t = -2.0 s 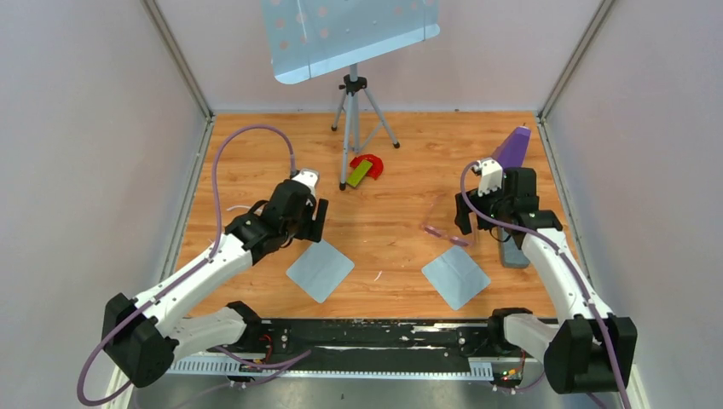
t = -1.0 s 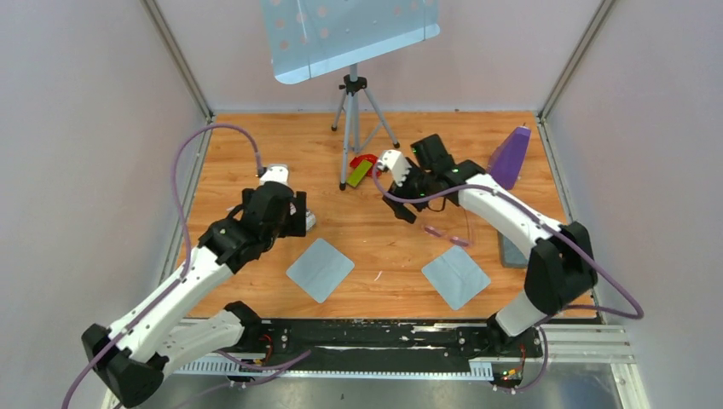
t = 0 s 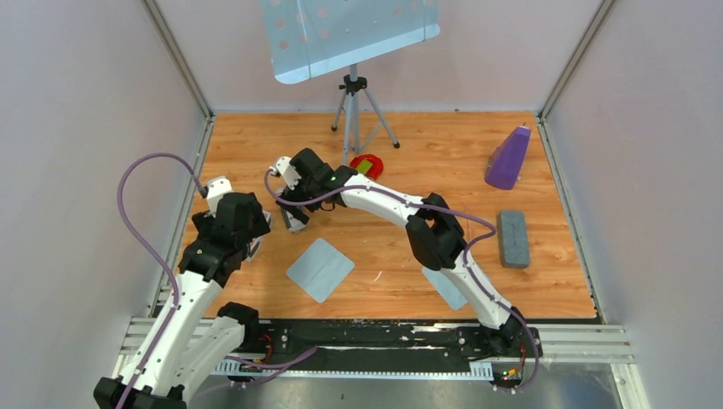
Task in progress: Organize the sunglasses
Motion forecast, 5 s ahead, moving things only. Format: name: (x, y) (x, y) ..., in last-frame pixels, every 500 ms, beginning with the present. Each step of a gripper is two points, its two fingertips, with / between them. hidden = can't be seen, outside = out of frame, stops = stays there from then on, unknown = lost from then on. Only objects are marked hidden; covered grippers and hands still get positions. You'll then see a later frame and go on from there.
flag-patterned glasses case: (289, 218) (289, 218) (289, 218) (301, 215) (319, 210) (341, 208) (366, 208) (368, 208) (368, 216) (368, 223) (374, 221)
robot's left gripper: (221, 233)/(254, 219) (221, 232)/(254, 217) (222, 233)/(255, 218) (222, 233)/(255, 218) (227, 229)/(259, 215) (292, 208)/(316, 202) (352, 201)/(363, 208) (357, 203)/(363, 215) (362, 208)/(368, 215) (367, 210)/(369, 215) (368, 211)/(368, 215)
robot's right gripper: (296, 217)/(311, 194) (285, 217)/(305, 196) (284, 217)/(304, 199) (291, 219)/(308, 201) (308, 224)/(321, 209) (356, 214)/(365, 202) (370, 223)/(373, 217) (366, 221)/(369, 218) (366, 235)/(367, 231) (367, 237)/(368, 232) (378, 232)/(376, 229)

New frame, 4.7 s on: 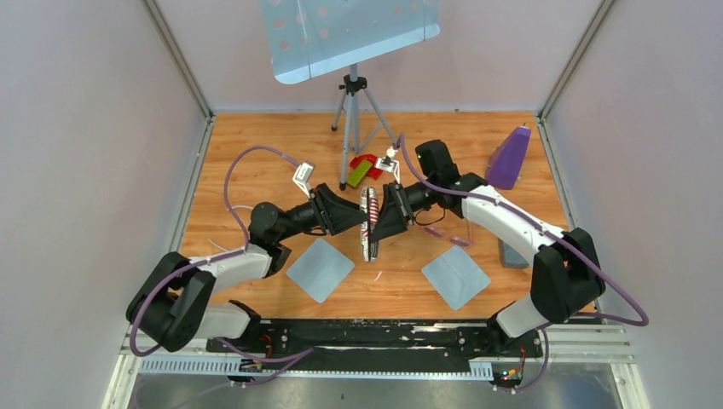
flag-patterned glasses case: (369, 224) (376, 219) (382, 214) (388, 209) (393, 205) (394, 206) (396, 207) (397, 211) (399, 215) (408, 218) (416, 221)
robot's left gripper: (369, 211)/(369, 216) (368, 214)/(369, 217) (368, 215)/(369, 217) (369, 219)/(370, 220) (363, 211)/(372, 213) (371, 211)/(380, 208) (373, 213)/(382, 206) (376, 230)/(387, 217) (375, 230)/(387, 218) (379, 229)/(393, 221) (383, 221)/(406, 229)
robot's right gripper: (370, 238)/(369, 234) (386, 223)/(385, 221) (385, 213)/(391, 208) (398, 203)/(410, 196) (394, 210)/(404, 203) (393, 213)/(403, 205) (395, 212)/(406, 204) (397, 210)/(409, 201) (401, 206)/(413, 202) (407, 197)/(416, 200) (408, 196)/(417, 199)

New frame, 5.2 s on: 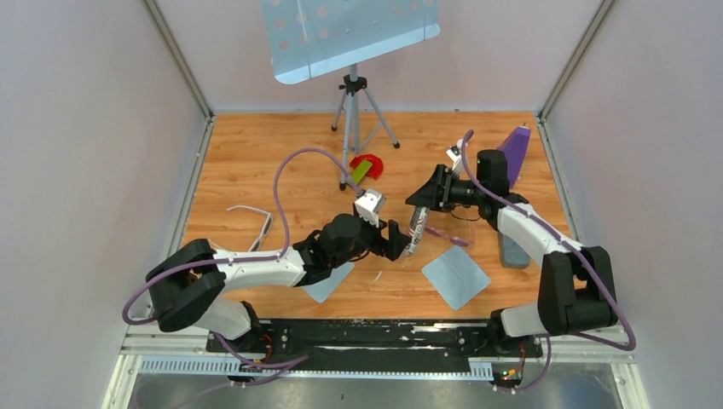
flag-patterned glasses case: (417, 227) (414, 233) (411, 239) (403, 235) (402, 234) (401, 234) (400, 235) (400, 236) (397, 239) stops
robot's left gripper: (388, 224)/(411, 237) (408, 234)/(425, 248) (409, 245)/(418, 253) (405, 244)/(412, 248) (408, 241)/(412, 244) (407, 242)/(411, 246) (398, 235)/(407, 244) (398, 234)/(405, 242) (395, 237)/(402, 245) (390, 238)/(395, 243) (385, 238)/(392, 241)
robot's right gripper: (406, 200)/(414, 204) (398, 210)/(403, 212) (397, 217)/(401, 215) (400, 227)/(404, 221) (398, 230)/(400, 224) (399, 232)/(400, 227) (400, 236)/(399, 230) (400, 236)/(400, 230) (400, 237)/(400, 232) (404, 239)/(404, 235) (403, 235)/(407, 234)

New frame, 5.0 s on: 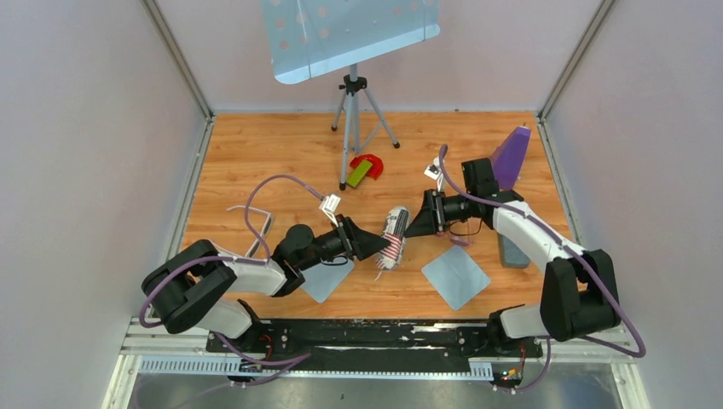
flag-patterned glasses case: (392, 238) (402, 278) (397, 295) (392, 303) (392, 304) (392, 304) (392, 304) (392, 291) (391, 261) (391, 232) (392, 237)
robot's left gripper: (384, 239)/(390, 242) (392, 241)/(392, 241) (355, 234)/(372, 236) (297, 246)/(323, 238) (290, 240)/(317, 232) (283, 236)/(310, 226) (287, 240)/(314, 231) (287, 239)/(314, 231) (299, 234)/(329, 229) (357, 221)/(379, 227) (367, 221)/(384, 229)
robot's right gripper: (404, 234)/(408, 232) (409, 231)/(416, 229) (411, 270)/(416, 250) (395, 285)/(410, 258) (384, 299)/(403, 273) (383, 314)/(399, 289) (381, 310)/(398, 284) (384, 311)/(399, 288) (380, 260)/(393, 250) (382, 234)/(386, 227) (383, 237)/(386, 230)

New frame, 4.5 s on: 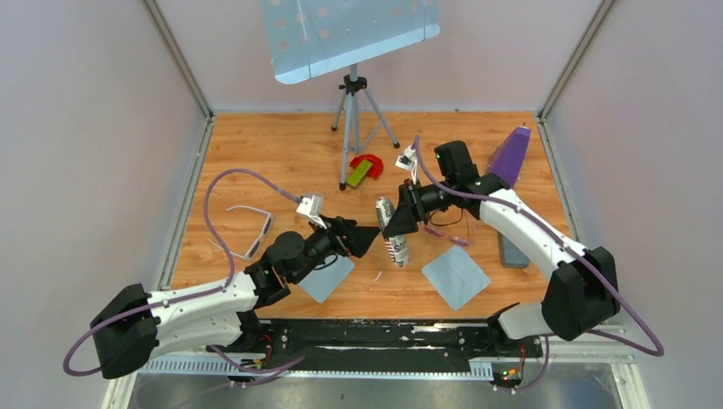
flag-patterned glasses case: (391, 232) (392, 237) (394, 243) (395, 248) (398, 252) (399, 253) (398, 254) (398, 255) stops
robot's left gripper: (357, 221)/(379, 227) (366, 221)/(384, 229) (380, 225)/(395, 236) (392, 229)/(396, 235) (395, 236)/(396, 240) (393, 230)/(392, 231) (394, 222)/(395, 227) (394, 224)/(395, 229) (395, 231)/(393, 235) stops
robot's right gripper: (382, 234)/(386, 227) (383, 237)/(385, 231) (384, 247)/(384, 241) (386, 249)/(387, 243) (388, 255)/(389, 250) (390, 258)/(388, 250) (388, 256)/(386, 249) (387, 256)/(385, 249) (395, 265)/(386, 259) stops

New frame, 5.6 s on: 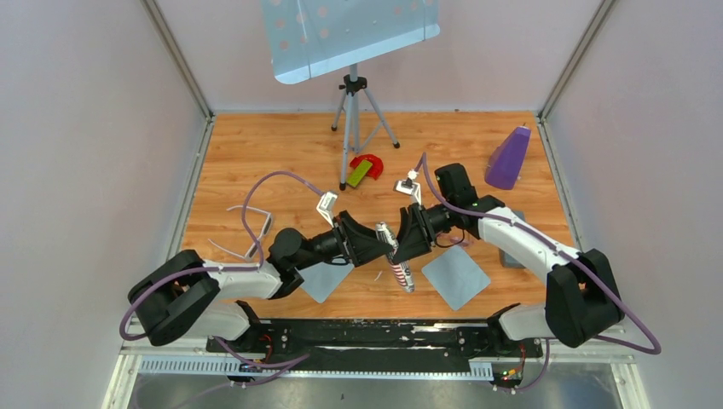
flag-patterned glasses case: (395, 258) (397, 252) (401, 245) (408, 241) (410, 244) (408, 245) (409, 252) (410, 256) (408, 256) (396, 256) (392, 255)
robot's left gripper: (390, 238)/(393, 246) (393, 238)/(394, 242) (395, 236)/(396, 239) (394, 245)/(396, 246) (397, 250)/(397, 250) (391, 241)/(395, 245) (384, 241)/(408, 246) (397, 249)/(423, 252) (396, 251)/(417, 252) (384, 254)/(400, 254) (382, 253)/(396, 252)
robot's right gripper: (393, 260)/(388, 257) (392, 257)/(389, 254) (399, 244)/(398, 243) (401, 236)/(402, 236) (413, 230)/(418, 228) (414, 233)/(417, 232) (414, 240)/(418, 239) (414, 241)/(417, 241) (414, 241)/(417, 241) (409, 249)/(411, 249) (404, 251)/(411, 249)

